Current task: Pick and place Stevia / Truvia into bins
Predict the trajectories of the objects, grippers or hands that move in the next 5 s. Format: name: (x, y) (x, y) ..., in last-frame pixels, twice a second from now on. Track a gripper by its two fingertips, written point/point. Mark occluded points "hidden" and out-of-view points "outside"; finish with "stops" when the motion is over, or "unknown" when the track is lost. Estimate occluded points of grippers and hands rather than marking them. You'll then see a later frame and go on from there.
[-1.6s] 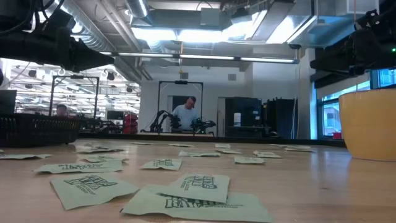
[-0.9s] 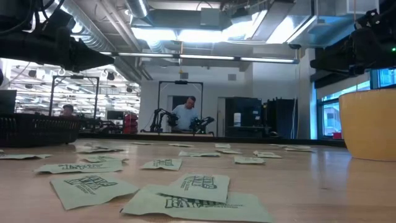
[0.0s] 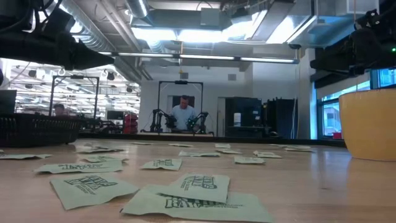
robot's left gripper: (113, 62)/(113, 62) (113, 62)/(113, 61) (114, 46)/(113, 44) (126, 59)/(124, 56) (86, 81)/(82, 78) (53, 104)/(43, 102) (41, 119)/(26, 119) (13, 131)/outside (2, 152)/outside (2, 155)/outside (10, 151)/outside

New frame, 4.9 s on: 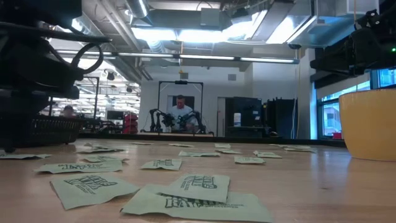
green stevia packet: (1, 151) (1, 151) (1, 151) (2, 151) (4, 152) (7, 147) (19, 124) (31, 101) (45, 80) hidden hidden
robot's left gripper: (10, 151)/outside (10, 151)/outside (11, 150)/outside (12, 150)/outside (18, 150)/outside (12, 151)/outside outside (29, 123)/(29, 123) (59, 79)/(59, 79) (32, 114)/(32, 114) (41, 116)/(41, 116)

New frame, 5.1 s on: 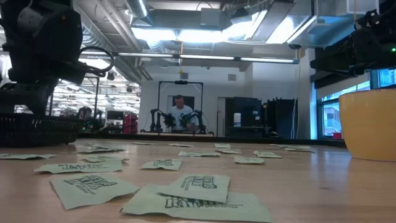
green stevia packet: (25, 156) (25, 156) (25, 156) (25, 156) (25, 156) (25, 156) (22, 154) (48, 120) (48, 92) (32, 102) (31, 107)
robot's left gripper: (42, 116)/(42, 116) (41, 116)/(41, 116) (40, 113)/(38, 117) (75, 110)/(71, 110) (64, 116)/(56, 114) (21, 154)/(8, 156) (8, 164)/(3, 164) (53, 109)/(53, 109) (55, 82)/(55, 82) (25, 103)/(25, 103) (29, 104)/(29, 104)

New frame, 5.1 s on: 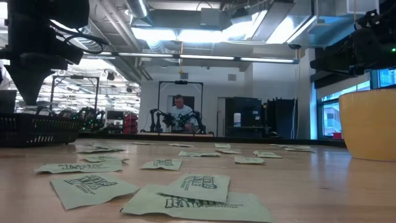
robot's left gripper: (29, 104)/(29, 104) (35, 112)/(35, 112) (36, 120)/(36, 120) (41, 118)/(42, 119) (90, 100)/(90, 99) (55, 117)/(47, 114) outside outside outside outside outside

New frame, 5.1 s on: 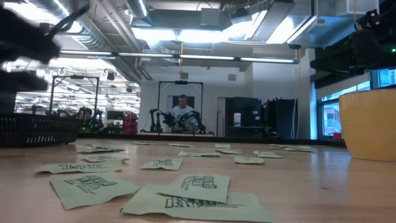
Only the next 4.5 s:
pale sweetener packet: hidden hidden (30, 95) (25, 105) (32, 105) (33, 105) hidden hidden hidden hidden
robot's left gripper: outside (37, 93)/(37, 93) (17, 103)/(17, 104) (24, 104)/(25, 105) (32, 105)/(32, 105) (32, 104)/(33, 105) (39, 102)/(41, 103) (63, 80)/(60, 78) (20, 87)/(5, 81) outside

